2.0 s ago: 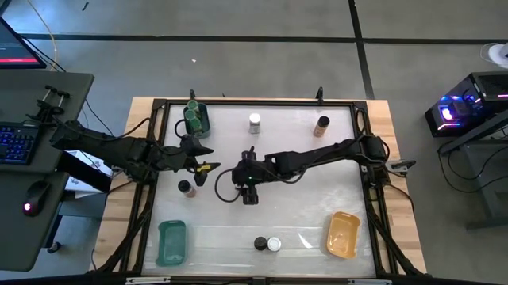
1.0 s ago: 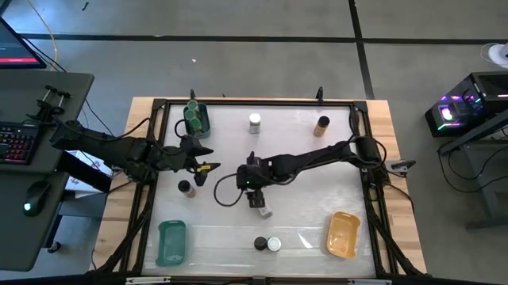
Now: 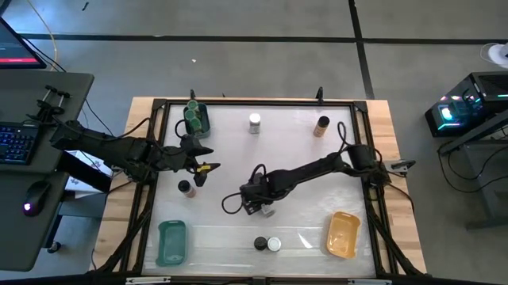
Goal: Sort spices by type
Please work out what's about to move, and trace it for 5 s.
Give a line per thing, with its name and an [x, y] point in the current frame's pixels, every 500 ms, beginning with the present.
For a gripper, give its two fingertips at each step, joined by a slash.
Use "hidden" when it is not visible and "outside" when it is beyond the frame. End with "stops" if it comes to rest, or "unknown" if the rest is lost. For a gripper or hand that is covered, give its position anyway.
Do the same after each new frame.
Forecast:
white-capped spice jar: [266, 206] [275, 195] [285, 184] [289, 179] [288, 183] [288, 187] [288, 188] [288, 189] hidden hidden hidden
robot's right gripper: [255, 204]/[266, 197] [272, 188]/[279, 182] [292, 185]/[299, 180] [284, 178]/[290, 172] [279, 183]/[286, 176] [274, 197]/[283, 185] [292, 198]/[301, 188] [302, 186]/[314, 173] [286, 199]/[297, 184] [286, 200]/[295, 185] [287, 195]/[294, 187]

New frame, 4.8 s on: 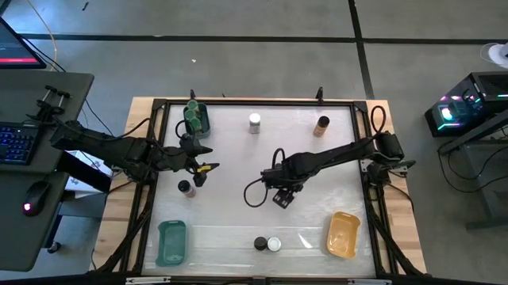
white-capped spice jar: hidden [281, 171] [262, 175] hidden hidden hidden hidden hidden hidden hidden hidden
robot's right gripper: [287, 196]/[294, 186] [286, 190]/[290, 181] [258, 183]/[258, 171] [291, 195]/[293, 184] [341, 242]/[343, 230] [343, 244]/[346, 232] [348, 248]/[348, 236] [354, 244]/[352, 232] [344, 228]/[343, 216] [345, 230]/[344, 218] [350, 247]/[347, 235]

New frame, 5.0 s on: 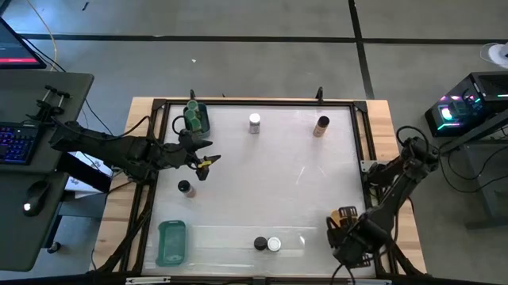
robot's left gripper: [213, 144]/[220, 156] [213, 144]/[221, 156] [213, 144]/[221, 156] [213, 144]/[221, 156] [213, 144]/[221, 156] [212, 144]/[220, 156] [212, 144]/[220, 156] [212, 144]/[220, 156] [212, 144]/[220, 156] [212, 144]/[220, 156] [207, 132]/[213, 146]
robot's right gripper: [350, 247]/[347, 235] [349, 251]/[345, 237] [349, 252]/[345, 237] [351, 254]/[348, 239] [351, 255]/[348, 240] [351, 255]/[348, 240] [351, 255]/[348, 240] [352, 257]/[348, 238] [352, 257]/[349, 238] [328, 239]/[329, 221] [257, 164]/[266, 152]

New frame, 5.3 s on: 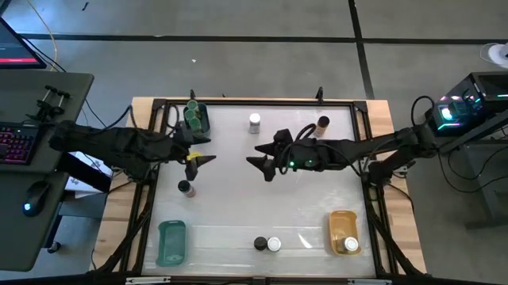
white-capped spice jar: [255, 123] [255, 123] [255, 123] [255, 123] [256, 122] hidden [274, 111] [286, 145] hidden [289, 31] [304, 128]
robot's left gripper: [212, 141]/[216, 156] [225, 129]/[232, 143] [226, 117]/[235, 126] [227, 118]/[235, 130] [226, 118]/[234, 130] [223, 115]/[230, 127] [213, 101]/[223, 113] [212, 96]/[221, 108] [214, 95]/[224, 106] [214, 96]/[224, 107] [213, 98]/[222, 111]
robot's right gripper: [247, 157]/[254, 147] [244, 125]/[256, 120] [246, 112]/[258, 105] [247, 120]/[260, 115] [251, 122]/[260, 119] [256, 101]/[263, 94] [288, 118]/[282, 105] [295, 135]/[285, 120] outside [323, 5]/outside [288, 138]/[293, 132]

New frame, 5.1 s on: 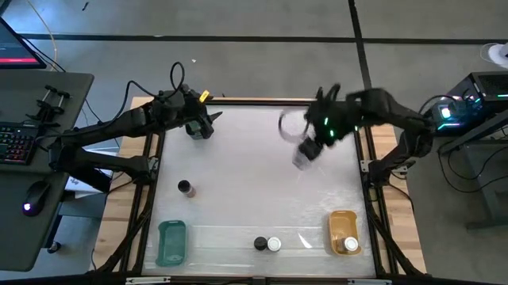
white-capped spice jar: [307, 152] [329, 199] hidden hidden hidden hidden hidden hidden [341, 232] stops
robot's left gripper: [214, 98]/[222, 111] [216, 101]/[224, 114] [216, 99]/[225, 112] [216, 99]/[225, 112] [216, 99]/[225, 111] [216, 99]/[225, 111] [216, 99]/[225, 111] [216, 99]/[225, 112] [222, 111]/[228, 124] [230, 134]/[231, 145] [229, 146]/[232, 158]
robot's right gripper: [301, 152]/[308, 146] [323, 195]/[334, 191] [344, 216]/[355, 213] [340, 219]/[351, 216] [338, 224]/[349, 221] [333, 234]/[347, 230] [336, 232]/[350, 228] [341, 226]/[355, 221] [295, 193]/[302, 188] [257, 214]/[259, 202] [270, 248]/[267, 230]

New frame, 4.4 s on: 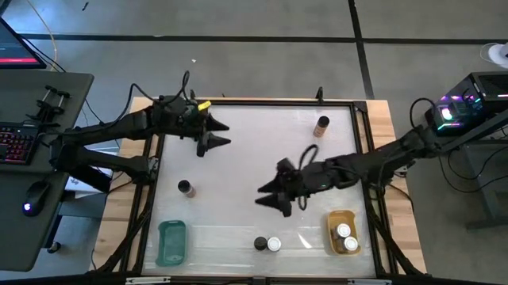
white-capped spice jar: [274, 244] hidden hidden hidden hidden hidden hidden hidden [262, 216] [260, 199] hidden
robot's left gripper: [229, 129]/[230, 140] [230, 146]/[233, 158] [228, 148]/[231, 161] [227, 148]/[230, 162] [227, 148]/[230, 162] [227, 148]/[230, 162] [227, 148]/[230, 162] [226, 146]/[229, 161] [226, 144]/[229, 159] stops
robot's right gripper: [256, 202]/[258, 192] [271, 243]/[267, 226] [269, 256]/[269, 238] [273, 251]/[273, 234] [273, 253]/[273, 236] [274, 251]/[274, 236] [284, 240]/[282, 228] [273, 226]/[265, 217] [271, 217]/[261, 214] [261, 212]/[253, 205] [263, 196]/[273, 190]

